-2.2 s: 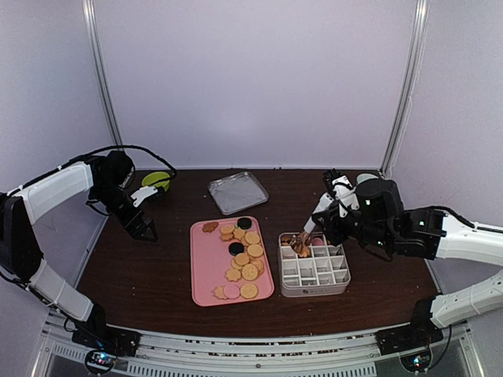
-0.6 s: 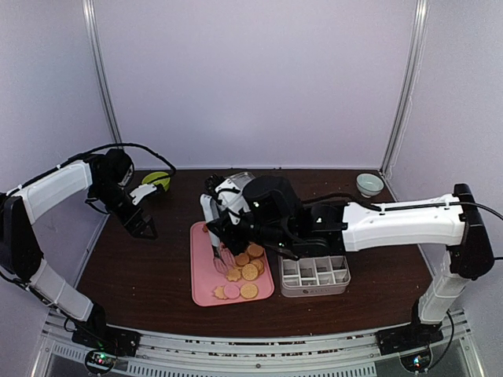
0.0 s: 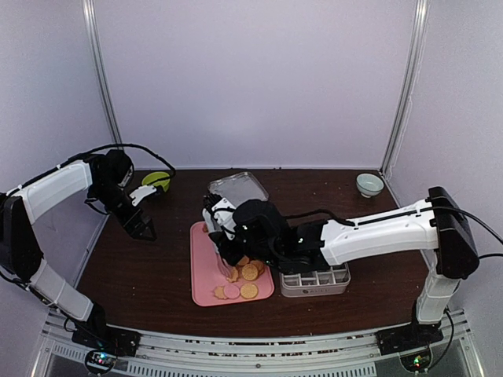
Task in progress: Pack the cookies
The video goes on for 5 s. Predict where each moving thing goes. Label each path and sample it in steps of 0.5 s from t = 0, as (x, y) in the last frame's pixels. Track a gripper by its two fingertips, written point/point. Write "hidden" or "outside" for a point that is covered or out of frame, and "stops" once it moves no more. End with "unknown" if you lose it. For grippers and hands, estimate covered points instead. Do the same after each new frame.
white-handled metal tongs: (218, 242) (227, 243) (236, 222) (306, 192) (318, 209) (321, 216) (321, 217) (322, 217) (321, 213) (306, 200) (251, 233)
tan flower-shaped cookie: (233, 275) (234, 271) (237, 251) (298, 223) (315, 242) (319, 249) (321, 251) (323, 252) (318, 254) (318, 254) hidden
robot's right gripper: (211, 236)/(220, 227) (223, 240)/(231, 234) (229, 226)/(237, 221) (307, 181)/(315, 178) (322, 203)/(329, 200) (322, 207)/(329, 204) (323, 208)/(329, 204) (321, 209)/(328, 205) (319, 205)/(329, 199) (304, 188)/(313, 182) (222, 232)/(230, 223)

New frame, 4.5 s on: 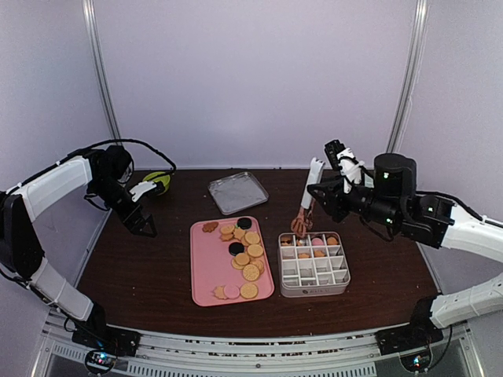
white-handled metal tongs: (309, 198) (254, 231) (200, 265) (202, 264) (208, 258) (225, 243) (258, 224) (290, 204) (318, 201) (341, 212) (342, 216)
tan leaf-shaped cookie: (220, 292) (220, 292) (220, 292) (222, 290) (226, 280) (237, 266) (262, 249) (286, 232) (311, 231) (335, 243) (336, 248)
round pink cookie: (231, 291) (231, 291) (231, 291) (233, 289) (237, 283) stops
robot's right gripper: (309, 187)/(317, 181) (227, 230)/(235, 220) (194, 259)/(201, 249) (197, 258)/(203, 248) (204, 253)/(211, 243) (211, 245)/(219, 235) (215, 241)/(221, 234) (252, 187)/(258, 182) (337, 194)/(344, 192) (344, 203)/(351, 200) (343, 207)/(349, 204)

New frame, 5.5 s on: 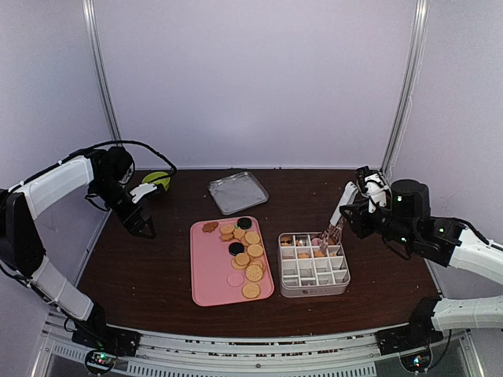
white-handled metal tongs: (340, 217) (317, 199) (239, 228) (224, 241) (229, 247) (230, 248) (201, 255) (173, 258) (149, 272) (144, 276) (144, 276)
robot's left gripper: (141, 223)/(154, 237) (141, 223)/(154, 237) (141, 223)/(154, 237) (141, 222)/(154, 237) (140, 222)/(153, 237) (140, 223)/(153, 237) (140, 223)/(153, 238) (142, 225)/(154, 239) (148, 242)/(155, 257) (138, 256)/(142, 274) (120, 264)/(129, 281)
robot's right gripper: (341, 209)/(351, 204) (322, 189)/(330, 185) (236, 222)/(243, 214) (221, 234)/(228, 226) (226, 240)/(234, 231) (227, 242)/(235, 234) (227, 252)/(235, 244) (233, 241)/(240, 234) (264, 230)/(271, 225) (267, 232)/(274, 227) (267, 232)/(274, 227)

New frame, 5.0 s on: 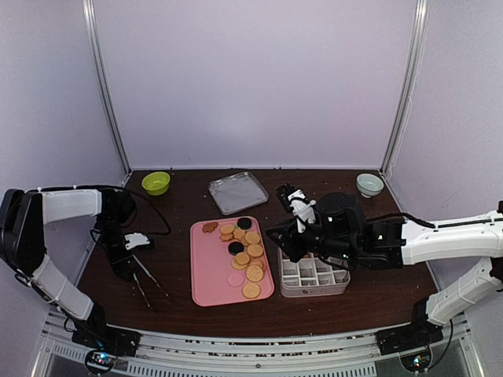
white-handled metal tongs: (144, 276) (155, 269) (161, 265) (162, 265) (162, 265) (162, 265) (162, 267) (159, 267) (157, 266) stops
robot's left gripper: (119, 262)/(129, 280) (131, 258)/(143, 271) (142, 243)/(155, 251) (147, 249)/(157, 254) (152, 250)/(159, 254) (153, 237)/(158, 240) (154, 249)/(159, 252) (167, 229)/(170, 232) (152, 239)/(161, 249) (152, 261)/(159, 269) (156, 257)/(157, 260)
robot's right gripper: (267, 232)/(274, 227) (268, 232)/(274, 227) (270, 234)/(276, 230) (271, 233)/(277, 229) (273, 234)/(279, 230) (274, 234)/(280, 230) stops

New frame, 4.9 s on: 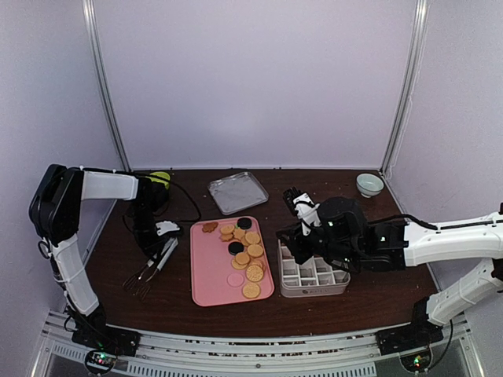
white-handled metal tongs: (155, 265) (156, 259) (156, 256) (160, 239) (179, 212) (206, 203) (213, 197) (214, 196) (217, 199) (242, 208) (242, 232)
robot's left gripper: (154, 259)/(157, 262) (158, 243)/(162, 250) (142, 250)/(146, 260) (146, 254)/(146, 254) (172, 211)/(172, 212) (201, 214)/(201, 214) (210, 207)/(209, 207) (209, 208)/(208, 208) (208, 206)/(206, 214) (168, 185)/(175, 205) (131, 178)/(147, 200)
robot's right gripper: (278, 234)/(283, 230) (277, 232)/(283, 229) (277, 231)/(283, 228) (277, 227)/(284, 223) (261, 206)/(278, 198) (236, 186)/(245, 180) (222, 187)/(227, 184) (220, 178)/(221, 178) (222, 180)/(223, 180) (242, 194)/(247, 192) (238, 228)/(245, 222)

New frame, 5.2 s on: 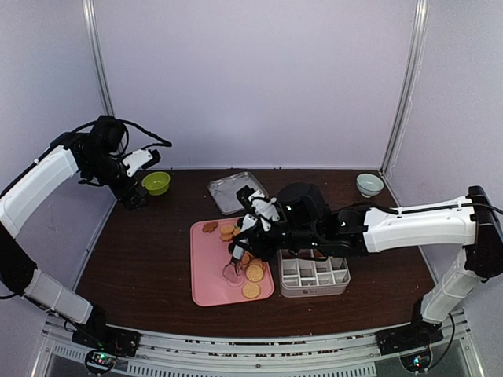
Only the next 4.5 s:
white-handled metal tongs: (241, 243) (237, 249) (236, 251) (234, 253) (234, 251) (265, 240) (297, 230) (298, 231) (300, 229) (300, 217)
round pink cookie: (235, 280) (235, 280) (235, 280) (235, 280) (236, 278) (261, 268) (287, 258) stops
robot's right gripper: (234, 240)/(242, 233) (228, 246)/(237, 238) (227, 248)/(237, 238) (225, 249)/(236, 239) (225, 247)/(234, 238) (255, 202)/(265, 195) (293, 222)/(303, 216) (293, 223)/(303, 217) (295, 224)/(307, 216) (299, 210)/(309, 205)

